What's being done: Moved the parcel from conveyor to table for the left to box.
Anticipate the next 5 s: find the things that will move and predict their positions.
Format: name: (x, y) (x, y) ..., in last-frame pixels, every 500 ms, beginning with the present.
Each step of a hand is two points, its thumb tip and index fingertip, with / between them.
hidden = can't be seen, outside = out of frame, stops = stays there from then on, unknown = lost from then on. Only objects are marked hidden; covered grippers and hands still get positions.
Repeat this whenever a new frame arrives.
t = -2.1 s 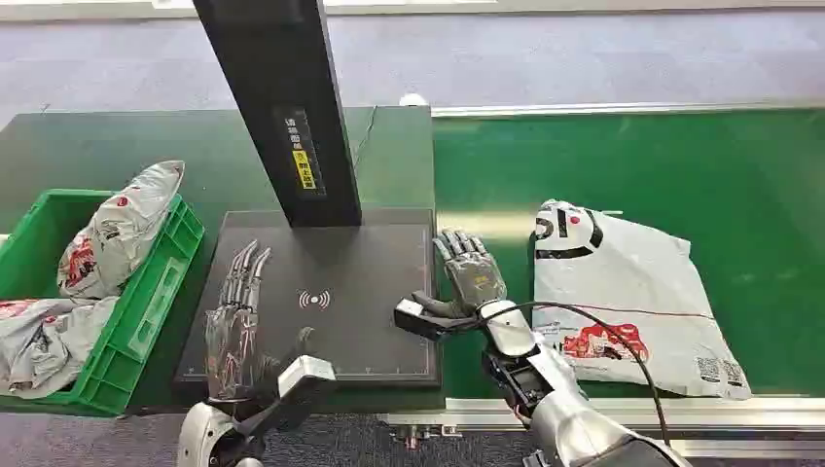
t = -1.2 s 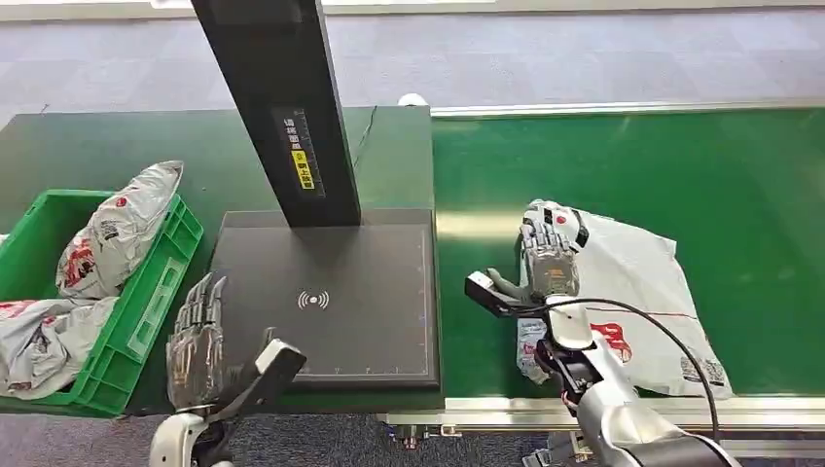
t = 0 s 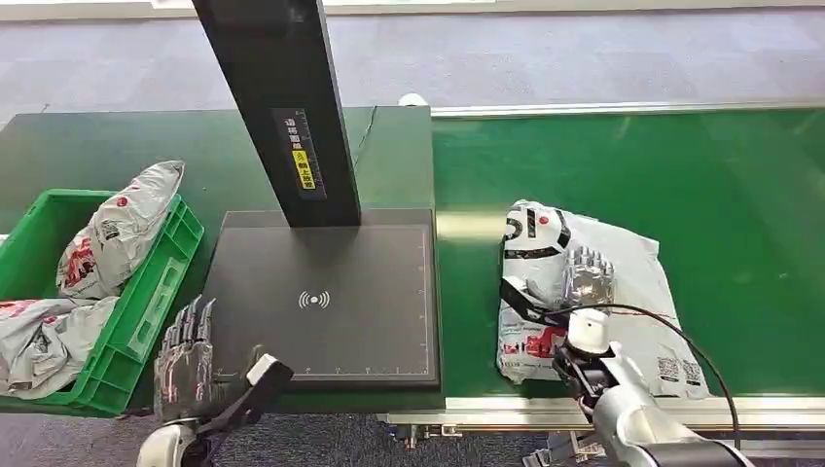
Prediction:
large white SF mailer parcel: (588, 299) (581, 303) (574, 306) (564, 310) (556, 310) (549, 310) (540, 310) (535, 311) (531, 311) (530, 312) (525, 306)
right robot hand: (526, 283)/(570, 252) (529, 284)/(562, 260) (531, 286)/(554, 268) (526, 284)/(543, 265) (522, 289)/(539, 263) (518, 295)/(535, 261) (514, 299)/(531, 264) (506, 299)/(523, 268) (503, 295)/(519, 266) (502, 289)/(516, 264) (501, 279)/(513, 259)

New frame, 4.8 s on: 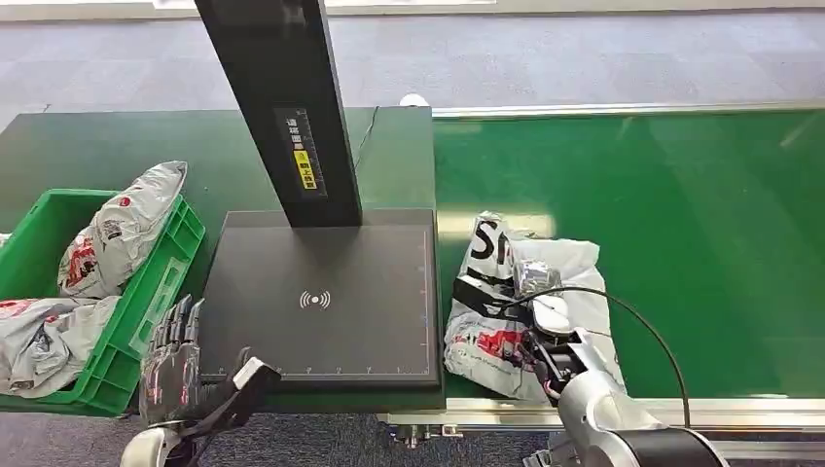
large white SF mailer parcel: (530, 313) (519, 296) (511, 271) (503, 238) (464, 239) (427, 266) (403, 298) (380, 325) (358, 326) (353, 332) (353, 335)
left robot hand: (246, 348)/(204, 299) (246, 344)/(202, 294) (250, 335)/(204, 275) (261, 333)/(216, 265) (253, 327)/(205, 261) (198, 324)/(136, 264) (180, 317)/(113, 259) (197, 306)/(135, 247) (205, 304)/(141, 244) (206, 306)/(142, 246) (216, 310)/(156, 250)
right robot hand: (504, 286)/(517, 264) (497, 269)/(507, 251) (491, 253)/(500, 233) (495, 236)/(513, 211) (463, 239)/(480, 211) (423, 255)/(432, 229) (388, 279)/(391, 255) (351, 307)/(346, 278) (320, 318)/(303, 262) (316, 312)/(317, 230) (362, 281)/(383, 197)

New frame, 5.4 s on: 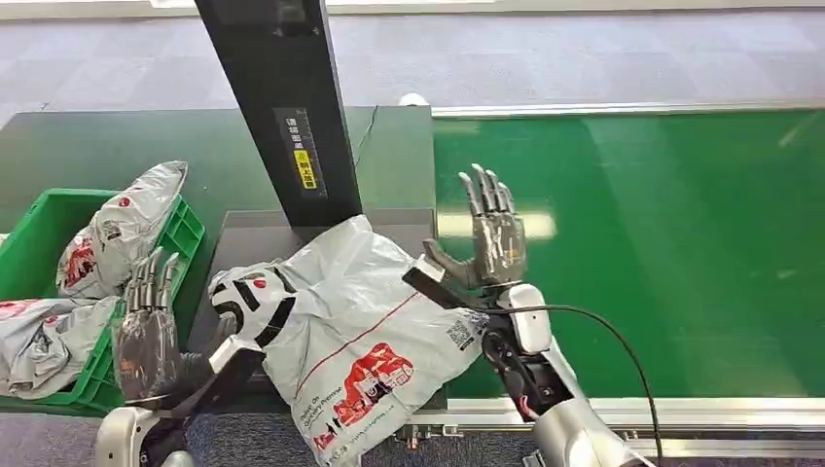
large white SF mailer parcel: (352, 335) (352, 335) (352, 335) (352, 332) (352, 324) (351, 317) (349, 315) (350, 323) (352, 330) (315, 317) (268, 299)
left robot hand: (231, 313)/(177, 254) (317, 326)/(287, 256) (352, 328)/(330, 259) (361, 323)/(342, 260) (367, 319)/(348, 260) (367, 314)/(351, 263) (360, 302)/(349, 273) (360, 303)/(346, 279) (360, 303)/(342, 284) (310, 303)/(283, 285) (249, 303)/(210, 284)
right robot hand: (427, 241)/(462, 174) (473, 251)/(513, 191) (482, 258)/(523, 200) (487, 261)/(528, 202) (487, 263)/(528, 203) (486, 262)/(528, 202) (483, 263)/(526, 202) (477, 269)/(521, 208) (470, 275)/(515, 214) (474, 290)/(510, 227) (480, 307)/(504, 243)
human hand: outside outside outside outside (79, 44)/(78, 63) (99, 31)/(97, 43) (108, 21)/(108, 29) (103, 26)/(105, 35) (99, 30)/(101, 40) stops

